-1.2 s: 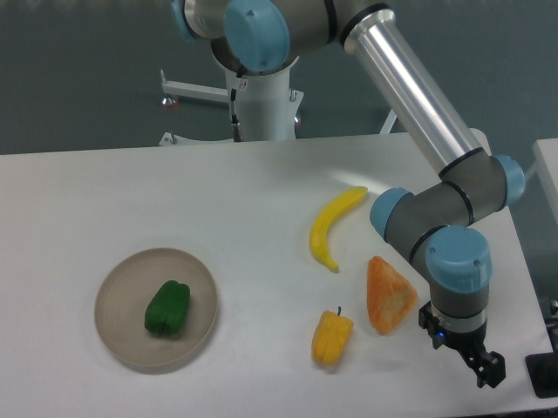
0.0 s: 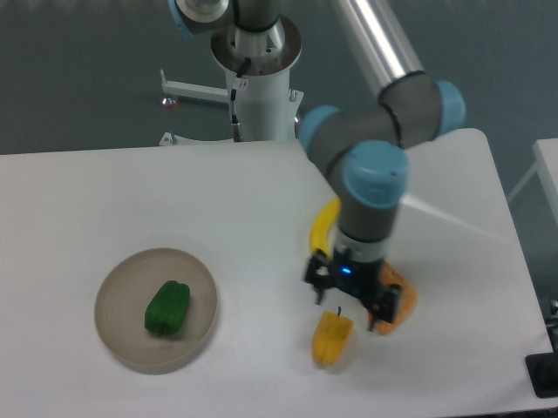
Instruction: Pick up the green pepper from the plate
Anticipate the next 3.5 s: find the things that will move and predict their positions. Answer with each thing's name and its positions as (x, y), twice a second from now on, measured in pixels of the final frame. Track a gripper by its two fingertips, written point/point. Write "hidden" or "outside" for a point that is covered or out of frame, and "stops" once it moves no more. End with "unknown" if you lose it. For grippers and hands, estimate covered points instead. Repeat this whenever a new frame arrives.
green pepper: (167, 308) (167, 308) (167, 308) (167, 308) (167, 308) (166, 309) (168, 310) (220, 300)
gripper: (371, 324)/(322, 300) (257, 299)/(209, 282) (205, 293)/(159, 279) (199, 297)/(154, 282) (194, 306)/(149, 291) (186, 311)/(152, 299) (179, 310)/(158, 303) (228, 300)/(206, 292)

